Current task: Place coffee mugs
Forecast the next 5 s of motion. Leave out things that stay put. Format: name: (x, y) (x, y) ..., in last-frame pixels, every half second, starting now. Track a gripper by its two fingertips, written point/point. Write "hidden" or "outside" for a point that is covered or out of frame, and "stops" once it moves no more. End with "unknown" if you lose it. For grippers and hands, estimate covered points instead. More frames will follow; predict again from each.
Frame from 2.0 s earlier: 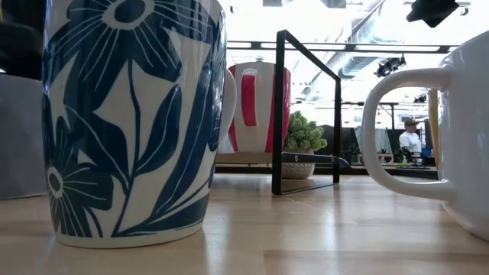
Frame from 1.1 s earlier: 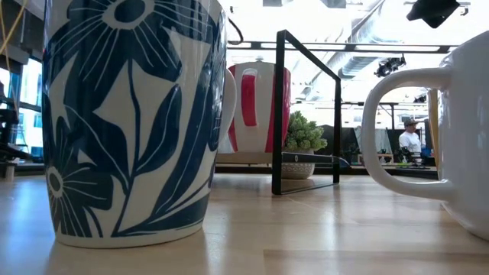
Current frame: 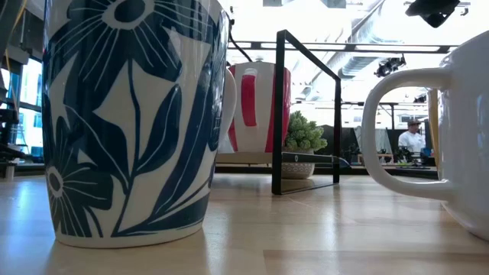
robot's left gripper: (170, 113)/(170, 113) (173, 114)/(172, 114) (171, 118)/(170, 118) (181, 119)/(179, 119) (179, 118)/(175, 119) (181, 93)/(177, 92) (151, 37)/(148, 28) (72, 0)/outside (42, 23)/(35, 4) (90, 45)/(89, 29) outside
robot's right gripper: outside/(409, 14) outside/(407, 10) outside/(406, 7) outside/(406, 6) outside/(406, 6) outside/(409, 5) outside/(403, 3) outside/(398, 5) outside outside/(380, 4) (377, 7)/(373, 21)

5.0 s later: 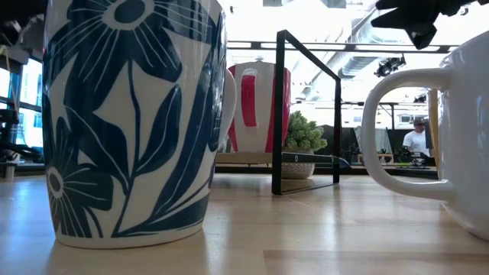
robot's left gripper: outside outside outside outside (117, 7)/outside (121, 1)/outside outside outside stops
robot's right gripper: (377, 7)/(373, 21) outside/(373, 12) (366, 9)/(364, 22) (361, 13)/(360, 25) (361, 9)/(360, 22) (350, 20)/(350, 33) (389, 22)/(386, 35) (448, 67)/(440, 77) (459, 104)/(450, 108) (460, 136)/(452, 135) (459, 147)/(458, 147)

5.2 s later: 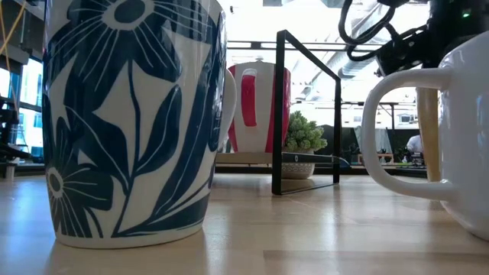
yellow mug with white handle: (461, 141) (397, 20) (318, 7) (261, 17) (251, 23) (246, 60) (250, 82) hidden hidden hidden (249, 110)
robot's left gripper: outside outside outside (118, 4)/outside (123, 13)/(119, 4) (123, 14)/(120, 6) (123, 14)/(120, 6) (125, 5)/outside stops
robot's right gripper: (456, 146)/(455, 146) (389, 38)/(389, 38) outside (268, 32)/(268, 32) (260, 44)/(260, 44) (254, 78)/(254, 78) (272, 89)/(272, 89) (261, 106)/(261, 106) (255, 113)/(255, 113) stops

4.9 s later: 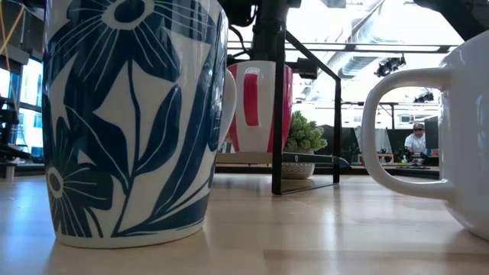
robot's right gripper: (258, 115)/(258, 115) (256, 124)/(256, 124) (250, 125)/(252, 125) (241, 123)/(252, 125) (244, 79)/(256, 81) (244, 64)/(255, 68) (234, 90)/(240, 91) (235, 95)/(241, 96) (233, 96)/(239, 97) (228, 93)/(234, 95) (223, 92)/(230, 94)

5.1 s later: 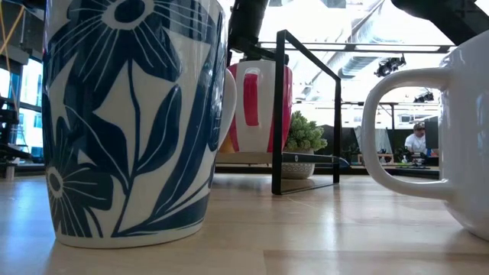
robot's left gripper: (124, 7)/outside (124, 7)/outside (123, 3)/outside (125, 8)/(123, 1) (124, 9)/(123, 2) (125, 10)/(125, 1) (136, 19)/(137, 10) outside outside outside outside
robot's right gripper: (223, 92)/(230, 93) (224, 91)/(230, 93) (215, 58)/(220, 60) outside outside outside (387, 2)/(385, 4) (378, 16)/(377, 18) (377, 31)/(376, 33) (378, 28)/(378, 30) (379, 28)/(378, 30)

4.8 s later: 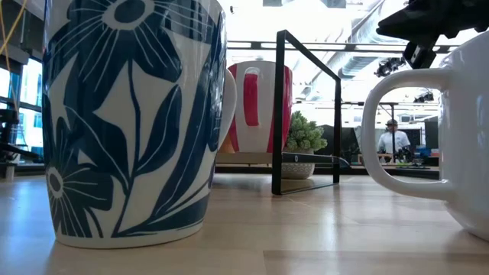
robot's left gripper: outside outside outside outside outside outside (103, 31)/(103, 30) (184, 37)/(184, 36) (195, 69)/(195, 68) (193, 97)/(193, 97) (185, 103)/(185, 103)
robot's right gripper: (379, 27)/(378, 29) (381, 27)/(380, 29) (382, 26)/(381, 28) (383, 25)/(382, 27) (385, 24)/(384, 26) (386, 32)/(385, 34) (386, 39)/(386, 41) stops

